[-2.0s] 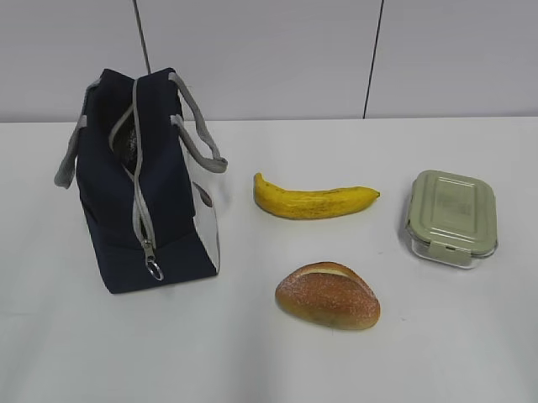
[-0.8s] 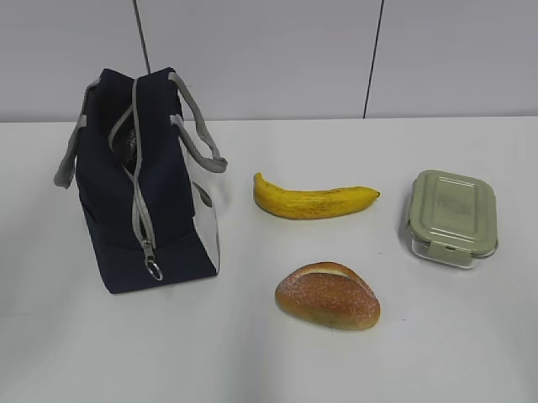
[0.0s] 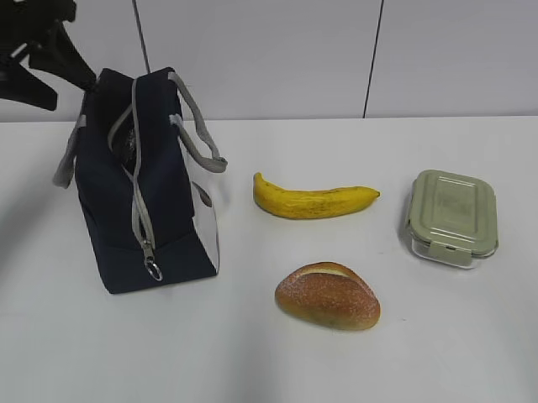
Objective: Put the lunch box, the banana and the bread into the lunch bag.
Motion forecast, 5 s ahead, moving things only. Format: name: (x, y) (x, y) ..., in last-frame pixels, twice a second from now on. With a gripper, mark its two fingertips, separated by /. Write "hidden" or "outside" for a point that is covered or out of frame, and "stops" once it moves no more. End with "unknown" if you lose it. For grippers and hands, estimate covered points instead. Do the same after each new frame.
navy lunch bag: (142, 181) (140, 183) (138, 184) (136, 185) (135, 192) (137, 188) stops
robot's left gripper: (57, 97)/(88, 81) (87, 118)/(102, 111) (99, 112)/(99, 112) (99, 121)/(99, 121) (99, 129)/(99, 129) (107, 121)/(107, 121) (108, 119)/(108, 119) stops
robot's right gripper: outside outside outside outside outside outside (525, 224)/outside (468, 193)/(504, 203) (511, 188)/(535, 204) (482, 211)/(505, 232) (469, 214)/(487, 235)

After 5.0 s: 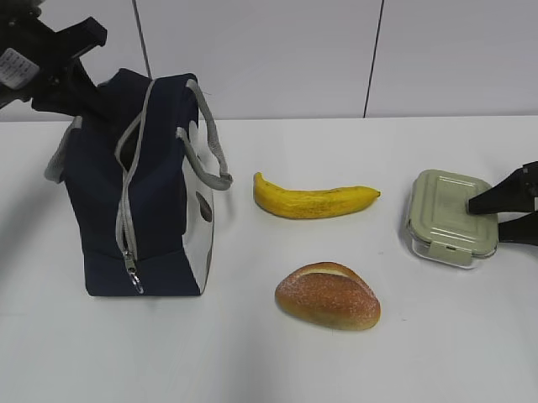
navy lunch bag: (137, 184) (137, 184) (137, 184) (143, 181) (151, 177) (152, 177) (158, 179) (160, 180) (163, 180) (160, 183) (156, 185)
green-lidded lunch box: (452, 218) (449, 217) (449, 211) (413, 145) (307, 63) (212, 68) (216, 117) (185, 146) (175, 160) (166, 180) hidden
robot's left gripper: (109, 116)/(109, 116) (109, 116)/(109, 116) (109, 116)/(109, 116) (115, 110)/(115, 110) (125, 102)/(125, 102) (128, 100)/(128, 100) (128, 102)/(128, 102) (128, 104)/(128, 104) (135, 105)/(135, 105) (134, 112)/(134, 112) (121, 119)/(121, 119)
robot's right gripper: (469, 213)/(487, 235) (464, 214)/(475, 230) (463, 208)/(474, 224) (434, 145)/(446, 162) (330, 48)/(347, 72) (229, 49)/(251, 75) (227, 117)/(251, 134) (193, 135)/(220, 148) (166, 143)/(197, 151) (143, 186)/(173, 193) (134, 184)/(171, 194)

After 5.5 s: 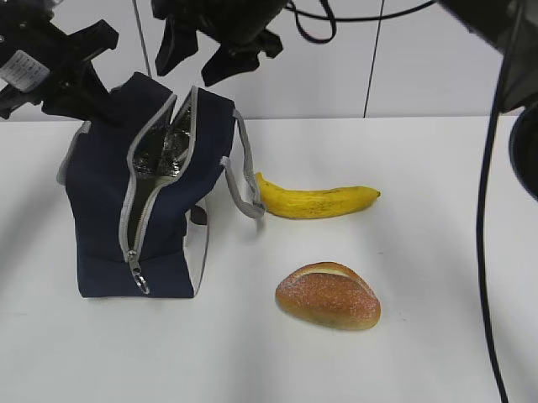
navy lunch bag: (151, 186) (150, 186) (149, 186) (147, 186) (144, 186) (143, 187) (141, 188) (140, 188) (143, 187) (150, 184) (155, 181)
yellow banana: (314, 201) (314, 201) (314, 201) (314, 201) (314, 201) (314, 201) (315, 201) (320, 200) (345, 152) (325, 82) (252, 88)
robot's left gripper: (121, 121)/(121, 121) (121, 121)/(121, 121) (121, 121)/(121, 121) (120, 121)/(120, 121) (118, 122)/(118, 122) (117, 122)/(117, 122) (115, 124)/(115, 124) (115, 124)/(115, 124) (115, 124)/(115, 124) (129, 114)/(129, 114) (133, 110)/(133, 110)
robot's right gripper: (160, 75)/(198, 84) (251, 68)/(288, 59) (353, 180)/(377, 154) (343, 162)/(358, 131) (330, 199)/(339, 173) (322, 205)/(322, 178) (317, 220)/(317, 191) (317, 217)/(316, 201) (335, 185)/(336, 169) (325, 80)/(337, 68) (227, 62)/(244, 62)

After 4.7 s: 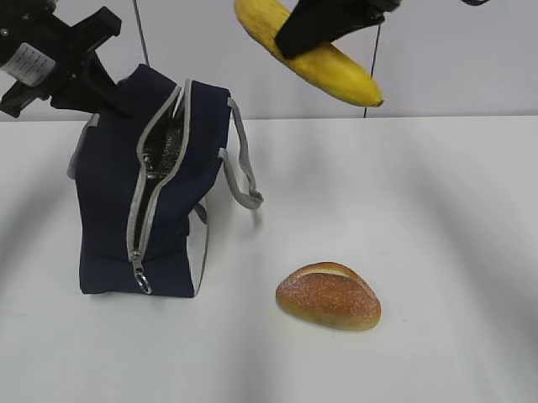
yellow banana: (307, 51) (225, 110) (208, 149) (186, 146) (168, 162) (165, 164) stops
robot's right gripper: (289, 55)/(303, 50) (202, 105)/(220, 105) (182, 143)/(205, 152) (167, 134)/(191, 148) (151, 130)/(175, 147) (145, 123)/(177, 141) (192, 112)/(223, 113) (252, 89)/(284, 82) (360, 234)/(382, 209) (357, 280)/(372, 248) (340, 295)/(355, 248)

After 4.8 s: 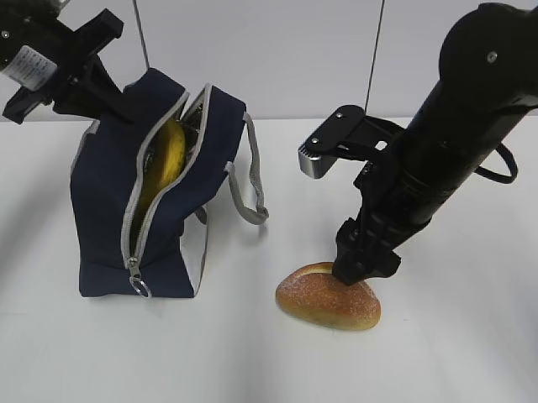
yellow banana: (164, 165) (164, 165) (163, 165) (162, 165) (164, 165) (167, 168) hidden (174, 165) (173, 161) (173, 159) (172, 157)
brown bread roll: (328, 296) (328, 296) (328, 294) (318, 268) (233, 148) (196, 158) (178, 161) (165, 173) (164, 179) stops
robot's right gripper: (345, 277)/(363, 234) (331, 310)/(344, 263) (327, 309)/(335, 280) (325, 279)/(330, 258) (246, 123)/(263, 113) (184, 144)/(205, 144) (176, 154)/(201, 160) (143, 157)/(182, 168) (151, 140)/(189, 142) (214, 117)/(242, 115) (261, 150)/(289, 148)

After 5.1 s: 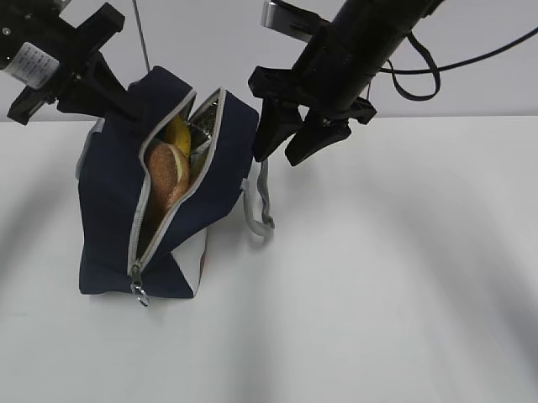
navy lunch bag: (163, 183) (163, 183) (163, 183) (163, 184) (166, 183) (176, 178) (186, 174) (209, 166) (238, 158) (264, 152) (267, 163)
yellow banana: (172, 157) (172, 157) (172, 157) (172, 157) (176, 156) (190, 152) (205, 147) hidden hidden hidden (272, 154)
brown bread roll: (165, 178) (165, 178) (165, 178) (165, 178) (169, 178) (182, 176) (196, 174) (218, 167) (243, 159) (266, 153) (266, 166)
robot's left gripper: (139, 117)/(139, 117) (139, 117)/(139, 117) (139, 117)/(139, 117) (139, 118)/(139, 118) (139, 118)/(139, 118) (139, 118)/(139, 118) (146, 111)/(146, 111) (207, 90)/(207, 90) (225, 90)/(225, 90) (235, 90)/(235, 90) (238, 112)/(238, 112)
robot's right gripper: (259, 157)/(287, 159) (233, 137)/(257, 149) (228, 154)/(245, 163) (228, 157)/(252, 169) (235, 169)/(261, 180) (227, 153)/(241, 161) (234, 139)/(235, 139) (288, 103)/(289, 104) (304, 96)/(305, 96) (302, 89)/(303, 89) (301, 108)/(303, 108)

